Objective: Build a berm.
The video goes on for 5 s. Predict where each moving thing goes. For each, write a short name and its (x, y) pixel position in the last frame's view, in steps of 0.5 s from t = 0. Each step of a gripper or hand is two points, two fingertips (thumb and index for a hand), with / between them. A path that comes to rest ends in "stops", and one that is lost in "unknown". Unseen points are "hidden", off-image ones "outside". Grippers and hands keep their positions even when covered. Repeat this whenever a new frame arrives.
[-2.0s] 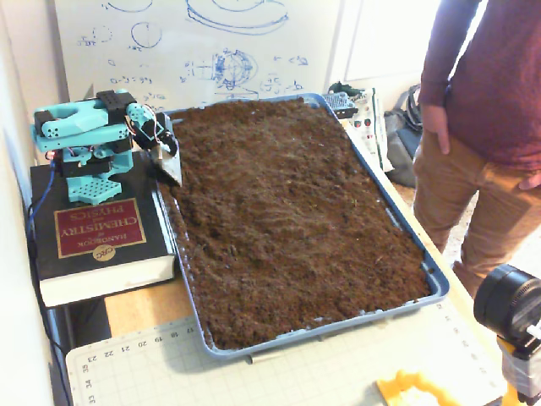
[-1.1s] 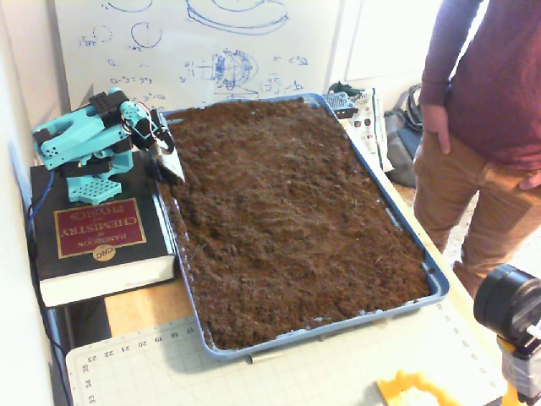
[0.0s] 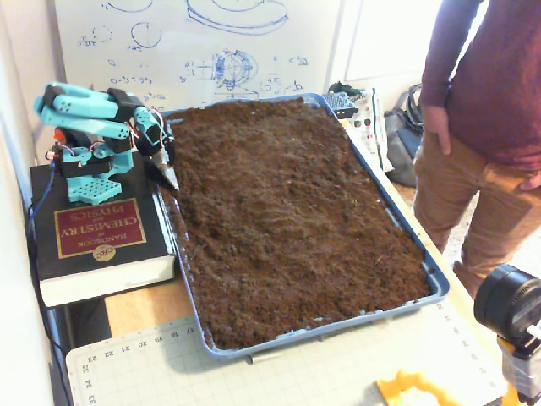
metal trowel: (164, 172) (171, 169) (186, 167) (194, 157) (190, 142) (173, 145) (173, 146) (175, 147) (177, 147) (179, 147) (199, 125)
black robot gripper: (171, 163)/(165, 163) (180, 162)/(174, 162) (197, 158)/(189, 159) (204, 149)/(196, 151) (198, 134)/(191, 135) (182, 136)/(175, 137) (182, 138)/(175, 139) (185, 139)/(178, 140) (188, 139)/(181, 140) (190, 138)/(182, 139) (207, 116)/(200, 118)

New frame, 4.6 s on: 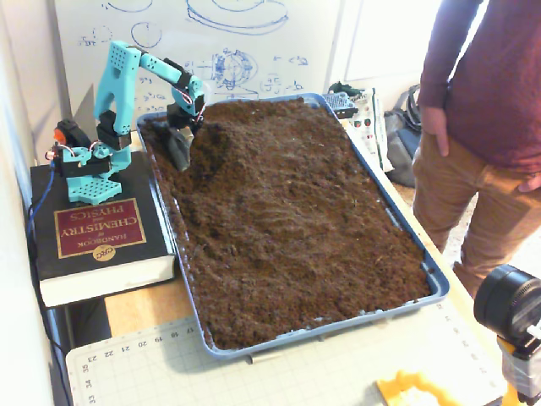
metal trowel: (179, 147) (202, 122) (225, 96) (193, 148) (181, 178) (200, 178) (218, 171) (224, 161) (206, 167) (181, 183) (187, 192)
black robot gripper: (190, 138)/(183, 139) (210, 113)/(203, 115) (230, 87)/(223, 90) (199, 140)/(192, 141) (190, 168)/(183, 170) (210, 168)/(203, 170) (228, 161)/(220, 164) (232, 152)/(224, 154) (211, 157)/(205, 160) (189, 174)/(182, 176) (196, 182)/(189, 184)

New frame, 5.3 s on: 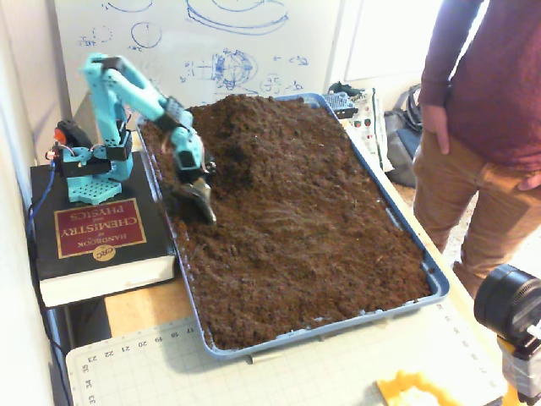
metal trowel: (197, 200) (208, 201) (219, 201) (235, 180) (232, 161) (213, 173) (195, 210) (189, 222) (191, 220) (194, 219) (202, 217)
black robot gripper: (207, 189)/(200, 191) (219, 190)/(211, 193) (230, 190)/(222, 193) (244, 170)/(237, 172) (237, 152)/(230, 154) (217, 162)/(211, 165) (203, 197)/(195, 201) (199, 209)/(191, 212) (201, 207)/(193, 211) (203, 205)/(196, 209) (212, 204)/(204, 208)

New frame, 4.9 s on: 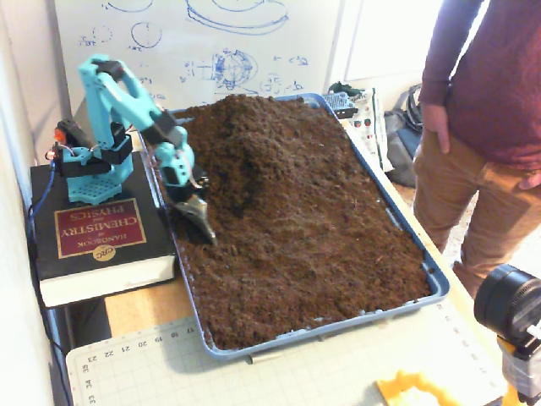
metal trowel: (195, 217) (227, 217) (232, 217) (243, 203) (258, 178) (250, 172) (250, 159) (284, 126) (322, 138) (315, 152) (309, 166)
black robot gripper: (205, 204)/(198, 208) (237, 205)/(228, 209) (243, 205)/(235, 209) (253, 191)/(245, 195) (266, 167)/(259, 171) (256, 161)/(249, 165) (254, 148)/(247, 152) (285, 119)/(279, 123) (323, 135)/(318, 137) (317, 149)/(312, 151) (311, 164)/(306, 165)

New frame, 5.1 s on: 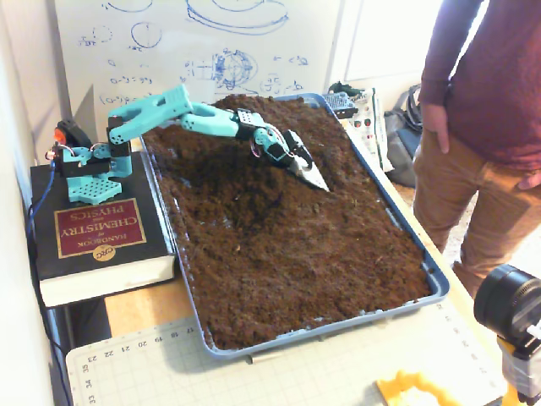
metal trowel: (308, 169) (291, 167) (281, 167) (295, 142) (315, 168) (295, 185) (282, 189) (300, 150) (307, 129) (294, 136) (280, 141)
black robot gripper: (310, 167)/(304, 167) (295, 168)/(289, 167) (287, 165)/(281, 165) (298, 140)/(292, 141) (319, 169)/(313, 168) (300, 187)/(294, 185) (287, 191)/(281, 189) (305, 149)/(299, 148) (311, 126)/(305, 126) (297, 133)/(291, 134) (283, 139)/(277, 139)

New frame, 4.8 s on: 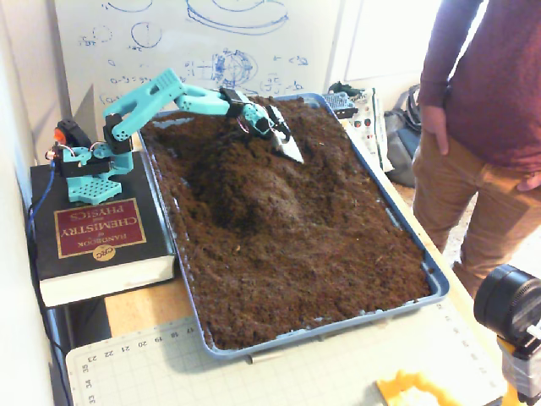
metal trowel: (287, 140) (270, 142) (274, 138) (292, 132) (304, 133) (291, 129) (275, 131) (265, 137) (276, 124) (246, 140) (205, 163)
black robot gripper: (289, 138)/(283, 139) (274, 140)/(268, 140) (279, 137)/(273, 137) (297, 131)/(291, 132) (308, 131)/(302, 131) (294, 125)/(288, 126) (279, 128)/(273, 129) (267, 134)/(261, 135) (277, 120)/(271, 121) (250, 133)/(243, 134) (213, 154)/(205, 156)
human hand on the left: (445, 156)/(435, 151) (456, 139)/(441, 138) (390, 158)/(368, 155) (275, 202)/(243, 190) (298, 224)/(252, 214) (365, 150)/(330, 150) (296, 108)/(275, 113) (245, 133)/(229, 148) (216, 131)/(196, 147) (249, 164)/(225, 180) (300, 207)/(273, 225)
human hand on the right: (517, 188)/(529, 198) (517, 188)/(529, 198) outside outside outside (512, 184)/(527, 194) (516, 181)/(530, 190) (519, 175)/(532, 185) (519, 174)/(532, 184) outside outside

